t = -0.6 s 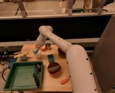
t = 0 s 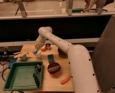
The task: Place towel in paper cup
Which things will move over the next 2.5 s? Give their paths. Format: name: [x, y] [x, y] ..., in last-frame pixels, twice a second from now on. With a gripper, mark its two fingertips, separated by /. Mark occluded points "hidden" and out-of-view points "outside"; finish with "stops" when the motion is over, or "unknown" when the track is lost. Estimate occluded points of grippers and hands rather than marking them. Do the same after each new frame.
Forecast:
robot's right gripper: [36, 51]/[35, 51] [36, 51]/[35, 50] [36, 51]/[35, 50] [37, 52]/[35, 50] [40, 53]/[32, 48] [41, 53]/[31, 47]

